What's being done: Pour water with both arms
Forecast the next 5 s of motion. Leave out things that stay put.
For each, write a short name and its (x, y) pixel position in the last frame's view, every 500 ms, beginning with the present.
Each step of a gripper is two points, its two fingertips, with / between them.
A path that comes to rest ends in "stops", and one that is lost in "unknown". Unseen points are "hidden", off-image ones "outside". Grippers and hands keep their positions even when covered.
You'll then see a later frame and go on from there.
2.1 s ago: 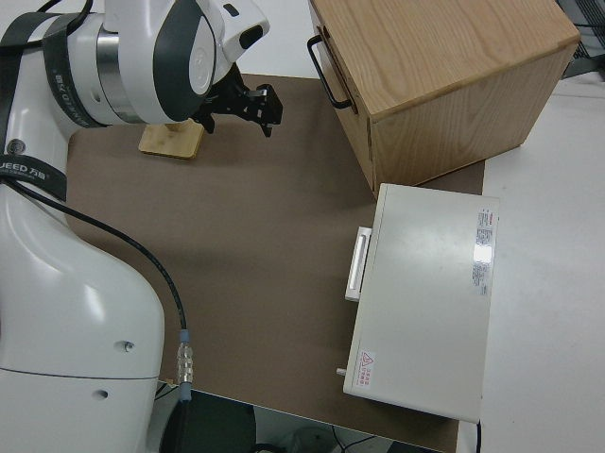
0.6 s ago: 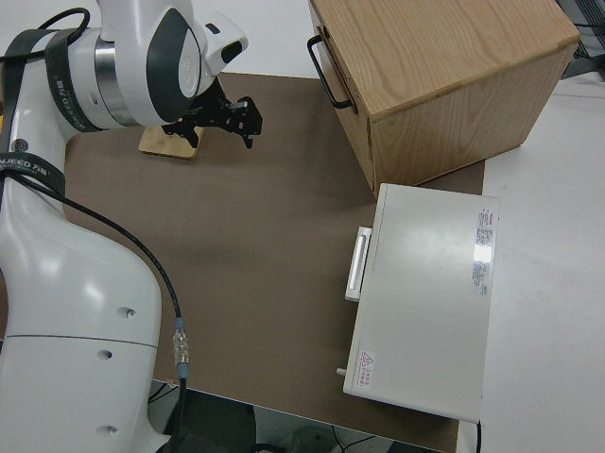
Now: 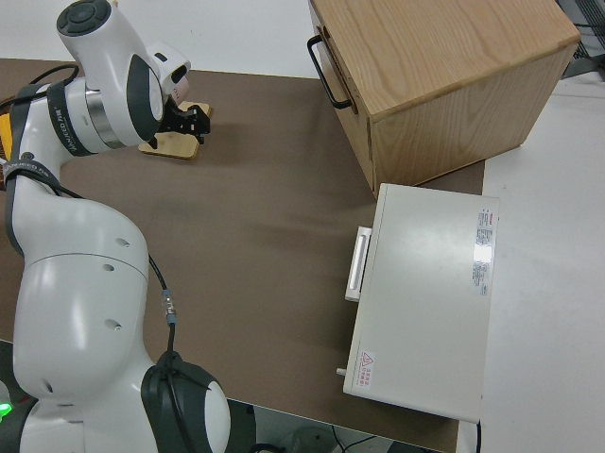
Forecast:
pink mug: (172, 91) (172, 91) (172, 91) (172, 91) (172, 91) (172, 91) (173, 91) (177, 91) (184, 92) (207, 94) (225, 101)
robot's right gripper: (202, 141)/(159, 146) (196, 117)/(157, 125) (194, 92)/(162, 100) (189, 85)/(162, 92) (184, 88)/(174, 92) (183, 89)/(181, 90) (183, 89)/(181, 90) (187, 89)/(186, 90) (191, 85)/(189, 86) (213, 80)/(212, 81) (244, 91)/(242, 92)

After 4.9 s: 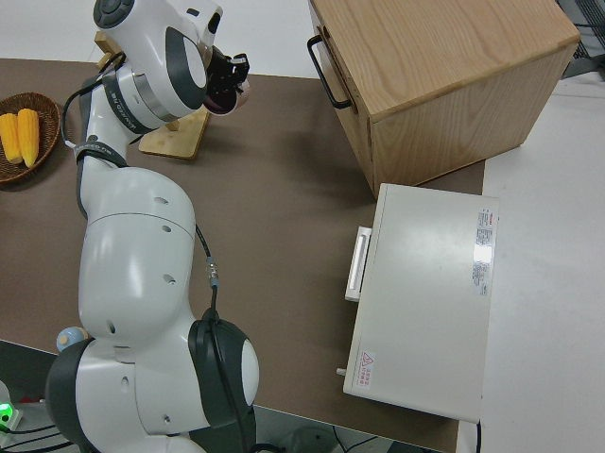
pink mug: (227, 95) (215, 135) (203, 175) (154, 184) (105, 194) (73, 201) (73, 203) stops
robot's right gripper: (238, 88)/(236, 89) (249, 128)/(246, 129) (220, 173)/(218, 173) (152, 195)/(150, 195) (104, 211)/(102, 210) (77, 219)/(75, 218) (69, 223)/(68, 222) (77, 221)/(76, 220) (82, 223)/(69, 214) (75, 215)/(47, 194) (82, 199)/(51, 179)

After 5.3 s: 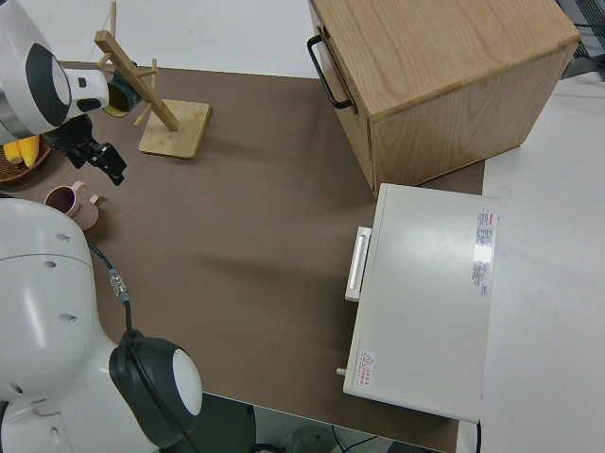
robot's left gripper: outside outside outside (9, 236)/outside (21, 239)/(3, 234) (29, 241)/(11, 237) (33, 241)/(15, 237) stops
robot's right gripper: (118, 182)/(82, 167) (193, 157)/(150, 155) (250, 143)/(201, 144) (274, 141)/(224, 143) (281, 142)/(231, 144) (270, 140)/(220, 141) (268, 130)/(216, 131) stops

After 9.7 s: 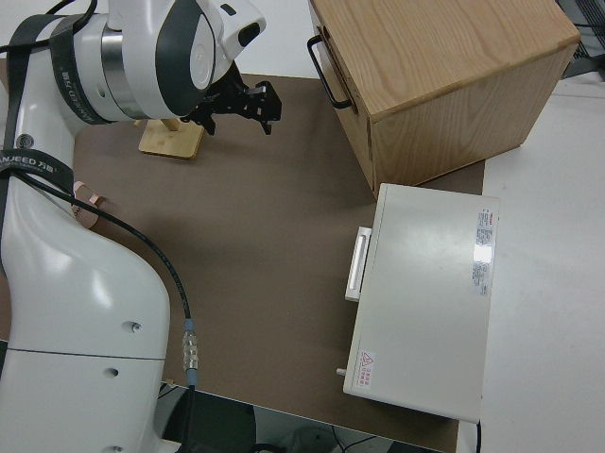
robot's left gripper: (44, 239)/(20, 237) (41, 240)/(17, 237) (38, 232)/(14, 230) (35, 233)/(11, 231) (33, 233)/(8, 231) (31, 240)/(7, 238) (37, 231)/(14, 230) (36, 235)/(13, 235) (35, 229)/(13, 230) (12, 195)/outside outside

